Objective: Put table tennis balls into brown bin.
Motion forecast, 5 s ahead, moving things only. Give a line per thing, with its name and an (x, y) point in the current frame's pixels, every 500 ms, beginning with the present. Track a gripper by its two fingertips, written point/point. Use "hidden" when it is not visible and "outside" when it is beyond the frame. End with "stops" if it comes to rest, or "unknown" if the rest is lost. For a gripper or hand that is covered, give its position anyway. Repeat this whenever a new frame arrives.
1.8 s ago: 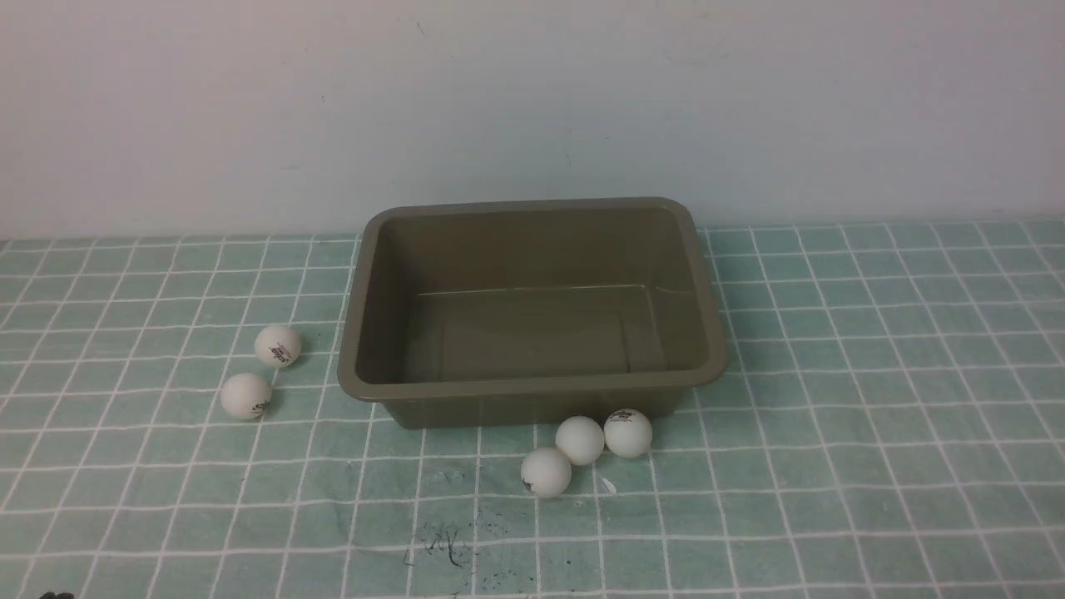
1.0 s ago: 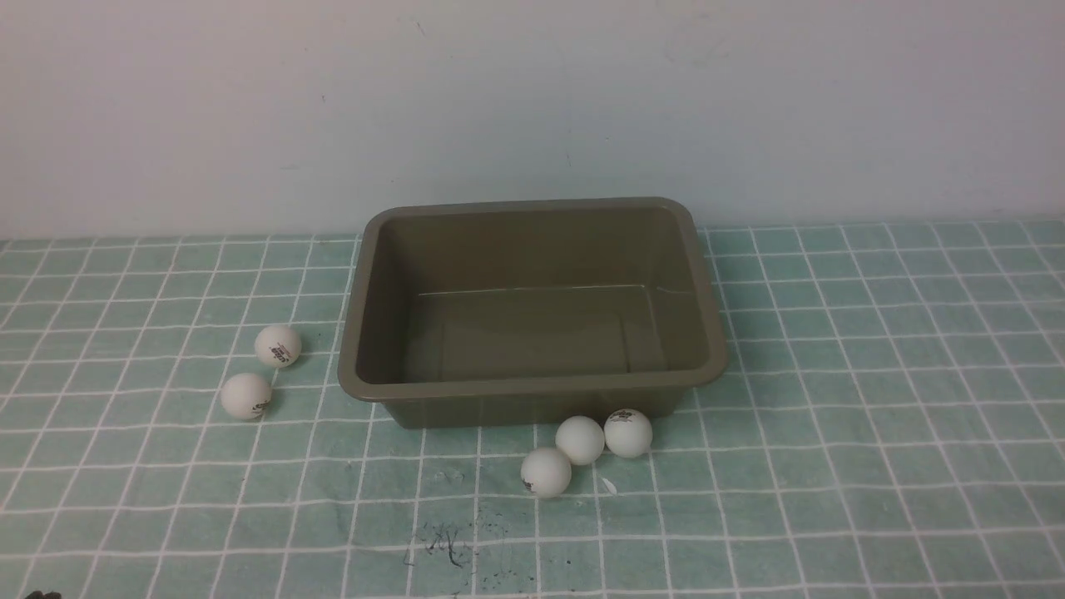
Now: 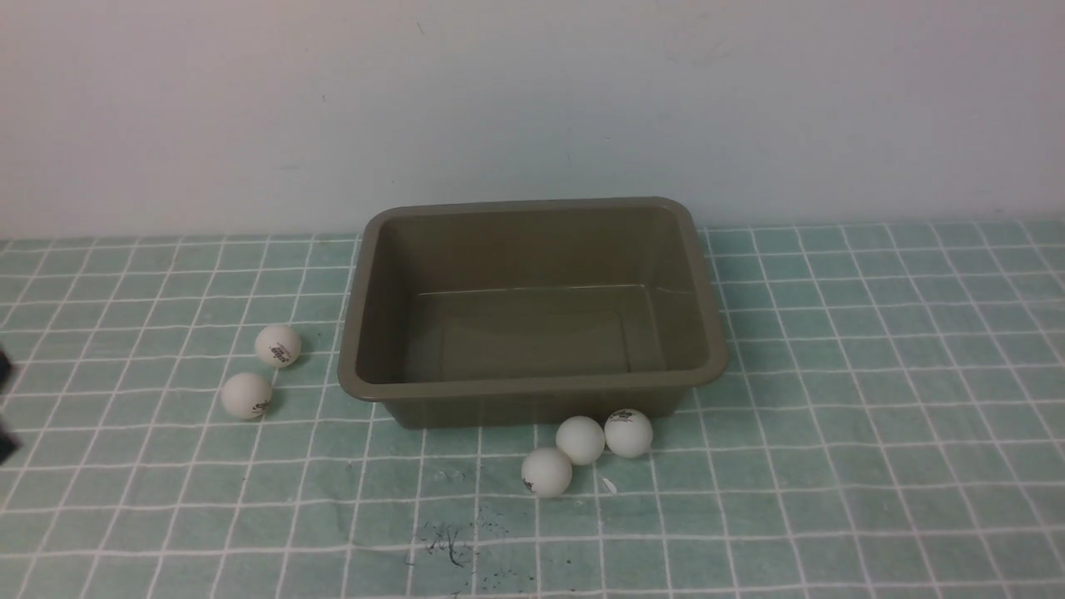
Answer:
white table tennis ball: (246, 396) (246, 396) (246, 396) hidden hidden (456, 378) (500, 348) (519, 335) (491, 349) (463, 363) (441, 378)
white table tennis ball: (278, 346) (278, 346) (278, 346) (278, 346) (278, 346) (278, 346) (276, 346) (275, 346) (344, 336) (418, 326) (511, 329)
white table tennis ball: (627, 433) (627, 433) (627, 433) (627, 433) (627, 433) hidden (576, 266) (565, 292) (570, 290) (576, 285) (566, 288)
white table tennis ball: (546, 473) (546, 473) (546, 473) (546, 473) (546, 473) (546, 473) (546, 473) (546, 473) (546, 473) (546, 473) (531, 456)
robot's left gripper: outside (203, 389)/(203, 389) (218, 378)/(255, 384) (240, 400)/(280, 404) (241, 288)/(286, 288) (375, 322)/(440, 332) (222, 283)/(224, 282) (243, 343)/(304, 342) (265, 227)/(305, 227) (398, 278)/(456, 289) (305, 210)/(305, 210)
robot's right gripper: outside outside (943, 458)/(969, 452) (735, 461)/(791, 437) (624, 454)/(678, 431) (615, 442)/(664, 426) (602, 412)/(641, 395) (532, 215)/(596, 194) (744, 395)/(759, 392) (544, 463)/(607, 448) (540, 460)/(576, 455)

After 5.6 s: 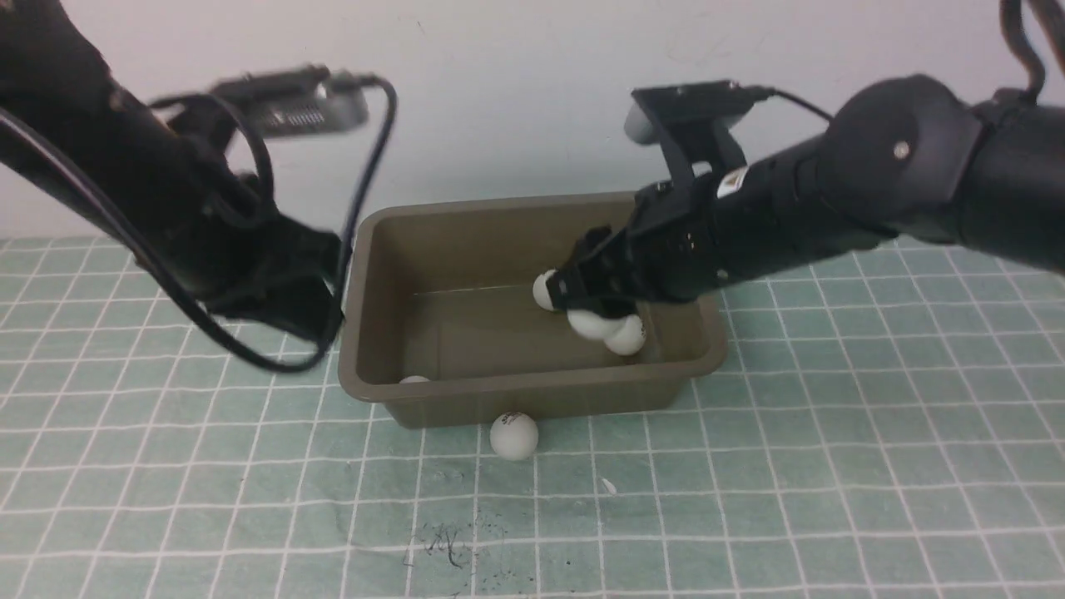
white table tennis ball: (596, 314) (589, 315) (582, 316) (575, 323) (571, 338) (568, 341) (568, 334) (572, 328) (578, 324) stops
white table tennis ball: (514, 436) hidden hidden hidden hidden hidden (520, 321) (529, 304) (536, 316) (538, 340) (534, 362)
robot's left gripper: (336, 335)/(336, 335) (495, 463)/(519, 475) (496, 461)/(558, 480) (509, 457)/(545, 466) (498, 350)/(541, 360) (461, 289)/(519, 294) (332, 200)/(333, 200) (103, 343)/(103, 343) (39, 471)/(39, 471) (12, 475)/(12, 475) outside
robot's right gripper: (561, 288)/(599, 278) (576, 175)/(651, 157) outside outside outside outside outside outside stops

